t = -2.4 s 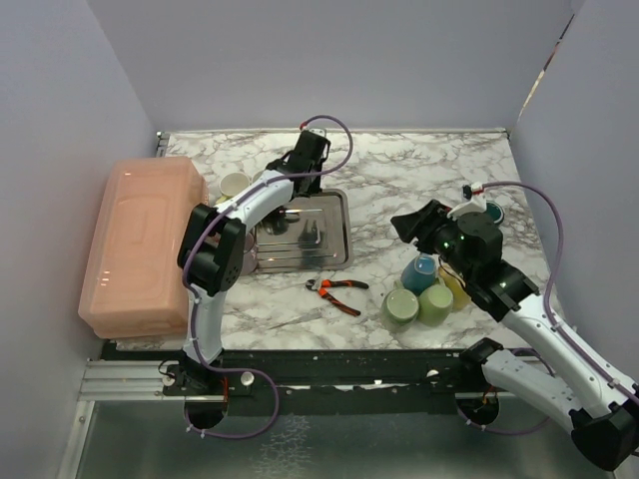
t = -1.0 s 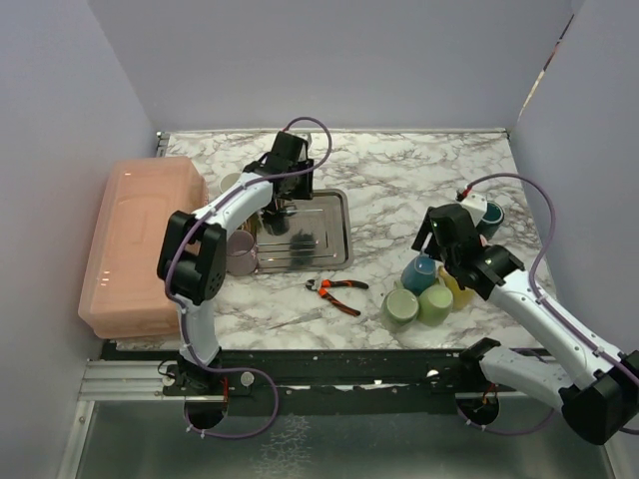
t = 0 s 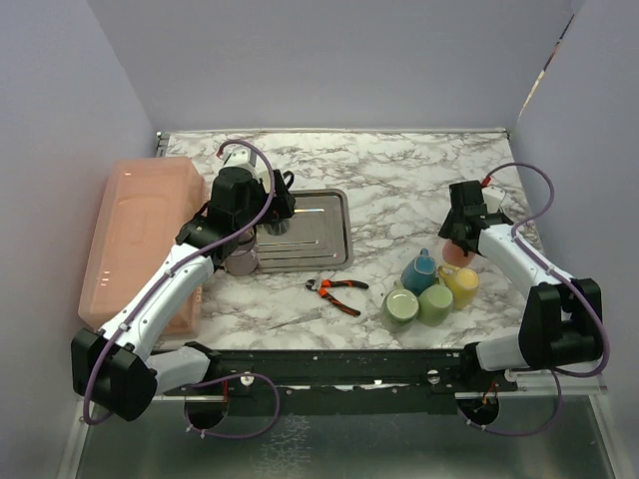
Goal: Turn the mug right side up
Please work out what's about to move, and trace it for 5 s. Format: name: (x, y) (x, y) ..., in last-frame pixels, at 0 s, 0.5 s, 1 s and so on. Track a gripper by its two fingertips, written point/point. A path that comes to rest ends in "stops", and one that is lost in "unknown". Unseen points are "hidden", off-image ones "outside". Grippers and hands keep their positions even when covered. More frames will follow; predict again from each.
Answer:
pink mug: (458, 250) (440, 239) (425, 228) (422, 227) (422, 229) (422, 229) (421, 229) (423, 229) (424, 229) (420, 225) (417, 220)
robot's left gripper: (261, 204)/(294, 199) (280, 208)/(310, 205) (289, 210)/(318, 208) (288, 214)/(316, 211) (288, 214)/(317, 211) (310, 215)/(337, 217) (376, 194)/(393, 211) (403, 212)/(412, 230) (412, 230)/(415, 243) (408, 227)/(412, 235) (397, 229)/(403, 237)
robot's right gripper: (453, 236)/(478, 247) (423, 219)/(450, 224) (412, 215)/(441, 219) (405, 196)/(423, 199) (381, 215)/(397, 215) (393, 206)/(411, 207) (437, 231)/(455, 239) (438, 244)/(453, 253) (434, 245)/(447, 253) (428, 230)/(439, 236) (419, 220)/(435, 228)

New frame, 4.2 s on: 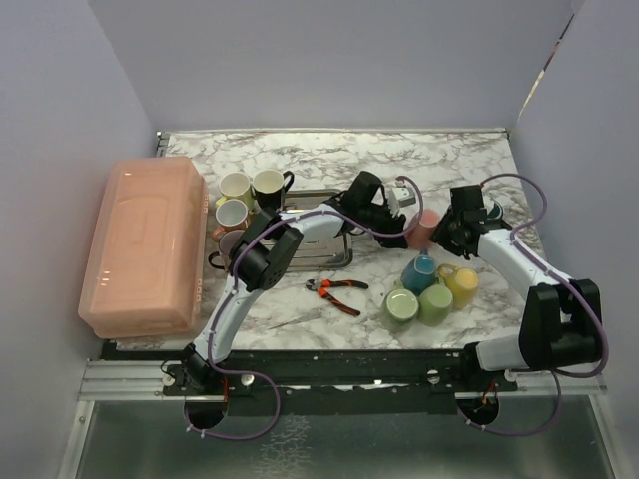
pink mug: (422, 229) (419, 222) (416, 220) (418, 217) (421, 215) (420, 215) (416, 187) (418, 163) (410, 173) (416, 177) (422, 181)
robot's left gripper: (404, 237)/(408, 246) (409, 229)/(412, 235) (390, 214)/(400, 222) (361, 205)/(380, 213) (357, 202)/(377, 208) (356, 201)/(378, 206) (347, 198)/(376, 200) (360, 193)/(382, 194) (391, 204)/(396, 208) (408, 212)/(407, 213) (406, 204)/(403, 203)
robot's right gripper: (434, 239)/(445, 246) (425, 226)/(438, 233) (414, 213)/(433, 223) (412, 220)/(425, 228) (419, 221)/(423, 223) (419, 221)/(422, 222) (415, 201)/(418, 201) (413, 184)/(415, 183) (407, 199)/(407, 198) (411, 202)/(411, 201) (411, 206)/(411, 205)

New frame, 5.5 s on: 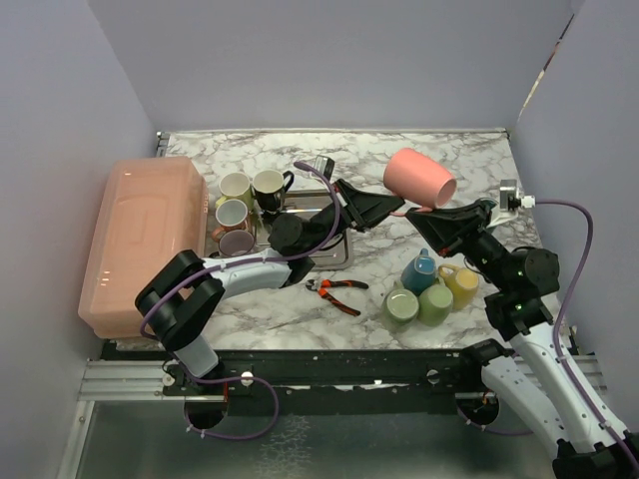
pink mug: (419, 180) (419, 181) (395, 172) (331, 200) (287, 214) (273, 216) (266, 216) stops
robot's left gripper: (404, 200)/(403, 199) (400, 196)/(400, 196) (378, 185)/(379, 186) (320, 211)/(321, 211) (284, 231)/(285, 231) (271, 229)/(272, 229) (265, 227)/(266, 227) (259, 227)/(269, 226) (258, 217)/(272, 215) (278, 224)/(284, 223) (273, 224)/(279, 224)
robot's right gripper: (408, 209)/(409, 208) (406, 212)/(410, 207) (403, 217)/(414, 211) (400, 217)/(413, 215) (401, 217)/(415, 217) (401, 218)/(416, 220) (401, 220)/(415, 222) stops

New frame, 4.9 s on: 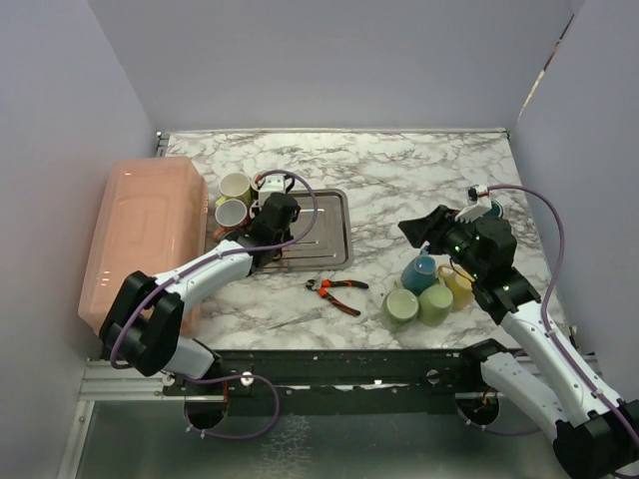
robot's left gripper: (275, 225)/(281, 225) (267, 223)/(273, 222) (258, 225)/(265, 224) (252, 211)/(278, 207) (234, 206)/(270, 200) (248, 224)/(283, 221) (247, 225)/(281, 223) stops
robot's right gripper: (401, 223)/(416, 225) (400, 223)/(415, 225) (400, 223)/(415, 226) (409, 220)/(430, 225) (428, 228)/(460, 238) (452, 215)/(477, 234) (462, 217)/(482, 237) (471, 221)/(485, 234) (474, 228)/(483, 235) (478, 229)/(480, 231) (476, 222)/(478, 223)

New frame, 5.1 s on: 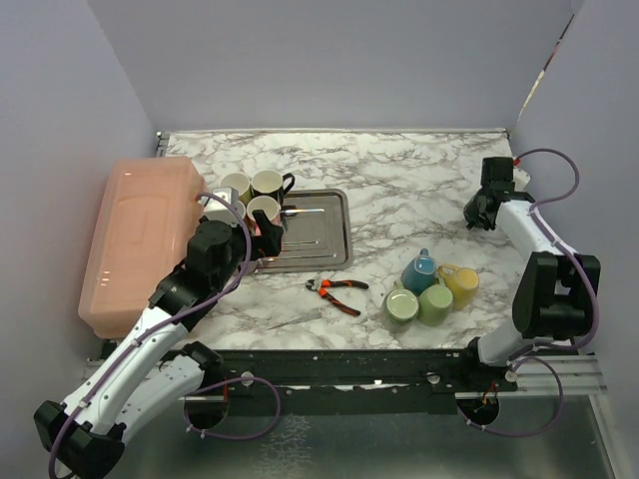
dark teal mug: (480, 210) (421, 180) (379, 170) (378, 174) (378, 179) (378, 183) (378, 183) (378, 183) (366, 183) (319, 214) hidden
robot's left gripper: (247, 230)/(281, 228) (256, 231)/(288, 228) (305, 222)/(324, 223) (349, 222)/(357, 232) (368, 208)/(372, 217) (381, 208)/(382, 211) (389, 211)/(389, 213) (382, 214)/(382, 216) (369, 212)/(371, 213) (312, 240)/(316, 240) (289, 261)/(292, 262)
robot's right gripper: (474, 218)/(476, 220) (417, 194)/(419, 195) (380, 193)/(381, 192) (379, 200)/(379, 199) (382, 207)/(382, 206) (381, 210)/(381, 209) (381, 209)/(381, 208) (396, 205)/(398, 200) (401, 195)/(404, 193) (410, 187)/(416, 189) (410, 189)/(418, 191)

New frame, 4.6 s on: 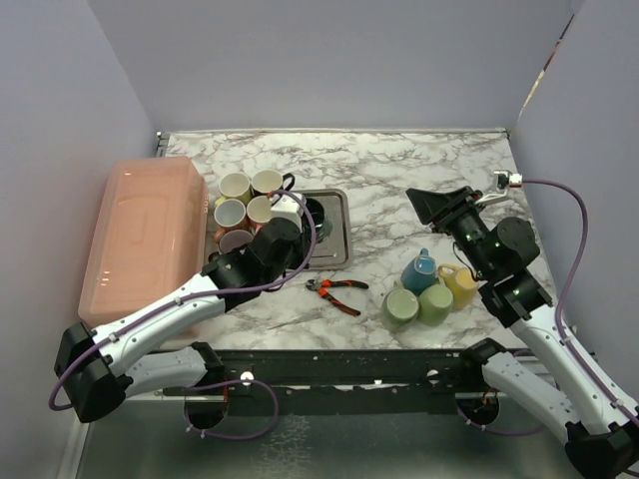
dark teal mug: (312, 219) hidden hidden hidden hidden hidden (277, 246) stops
yellow mug: (460, 285) (460, 285) (460, 285) (460, 285) (460, 285) (460, 285) (460, 285) (460, 285) (460, 284) (454, 274) (448, 264)
robot's left gripper: (307, 245)/(310, 246) (284, 261)/(288, 261) (274, 262)/(277, 262) (272, 263)/(278, 263) (266, 261)/(275, 261) (256, 258)/(273, 257) (244, 234)/(281, 232) (252, 249)/(285, 248) (265, 251)/(296, 251) (272, 254)/(302, 255) (278, 253)/(307, 255)
robot's right gripper: (410, 188)/(417, 190) (410, 189)/(418, 191) (408, 190)/(417, 192) (407, 191)/(416, 194) (407, 192)/(416, 195) (407, 194)/(416, 197) (412, 211)/(433, 218) (431, 255)/(456, 263) (452, 276)/(472, 287) (450, 279)/(471, 293) (448, 251)/(471, 262)

